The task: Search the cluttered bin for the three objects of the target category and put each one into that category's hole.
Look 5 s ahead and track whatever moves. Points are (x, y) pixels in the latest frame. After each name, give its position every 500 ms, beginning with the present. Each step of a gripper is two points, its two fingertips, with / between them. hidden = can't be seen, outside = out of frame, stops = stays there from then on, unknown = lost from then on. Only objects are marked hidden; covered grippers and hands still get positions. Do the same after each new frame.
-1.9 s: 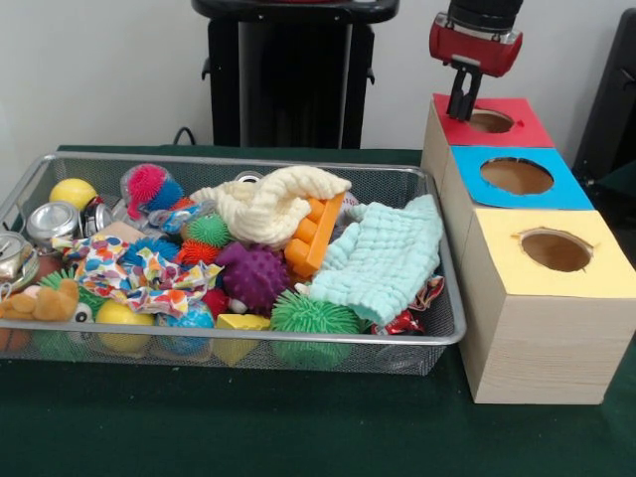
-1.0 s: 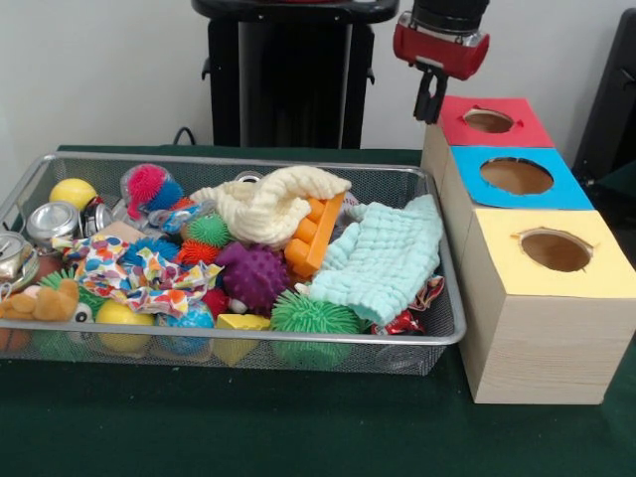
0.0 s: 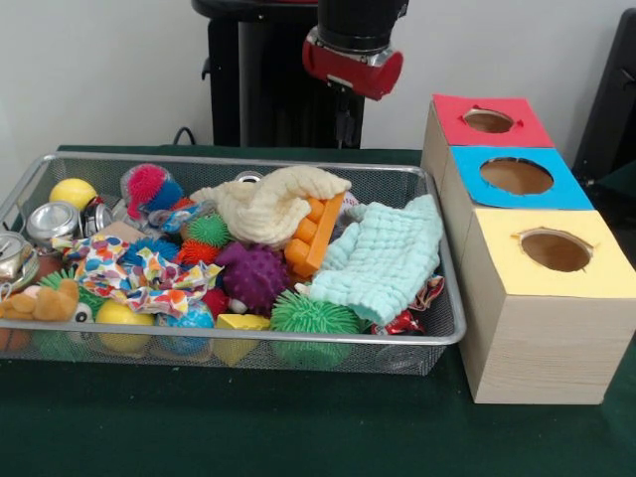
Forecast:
gripper: (341, 139)/(341, 139) (340, 161)/(328, 157) (326, 187)/(294, 177) (300, 204)/(267, 194) (263, 221)/(228, 209) (229, 254)/(193, 242) (190, 260)/(154, 245) (131, 259)/(98, 243) (65, 273)/(37, 255) (71, 305)/(44, 288) (85, 317)/(58, 300)

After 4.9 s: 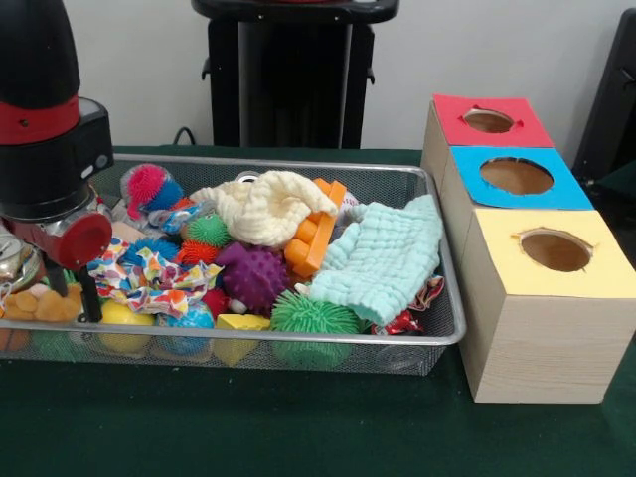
gripper: (84, 316)/(57, 300) (91, 318)/(62, 302) (99, 317)/(66, 300) (95, 307)/(60, 288) (62, 285)/(26, 264) (16, 298)/outside (16, 316)/outside (31, 314)/outside (46, 311)/(13, 290) (53, 313)/(21, 292) (58, 308)/(27, 287)

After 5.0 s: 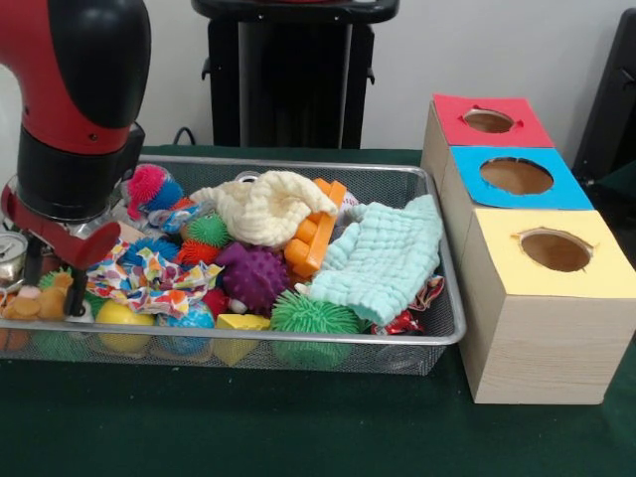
small brown teddy bear: (38, 300) (38, 299) (34, 302) (29, 303) (28, 302) (34, 297) (45, 267) (68, 213) (166, 174) (296, 151) (404, 126)
crushed beige drink can: (12, 261) (12, 261) (10, 265) (10, 268) (12, 266) (15, 262) (21, 261) (29, 263) stops
gripper: (58, 307)/(27, 286) (61, 304)/(30, 282) (52, 315)/(21, 294) (42, 319)/(13, 298) (29, 309)/(28, 308) (32, 307)/(31, 307) (47, 262)/(45, 261) (71, 206)/(70, 206) (168, 167)/(167, 167) (315, 142)/(314, 141) (410, 117)/(408, 117)

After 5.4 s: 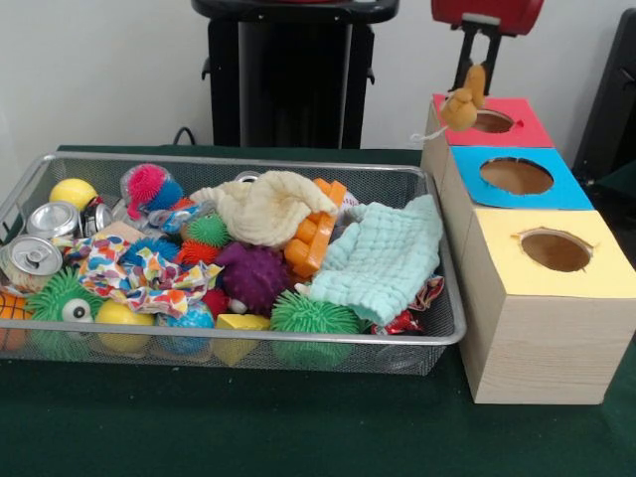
small brown teddy bear: (464, 100) (484, 81) (477, 93) (476, 102) (493, 96) (493, 99) (492, 102) (493, 102) hidden hidden hidden
gripper: (475, 85)/(473, 84) (485, 74)/(483, 74) (466, 100)/(465, 100) (485, 93)/(484, 93) (498, 89)/(497, 89) (492, 96)/(491, 96) (496, 97)/(495, 96) (499, 96)/(489, 94) (492, 105)/(461, 98) (495, 106)/(464, 98) (488, 108)/(456, 100)

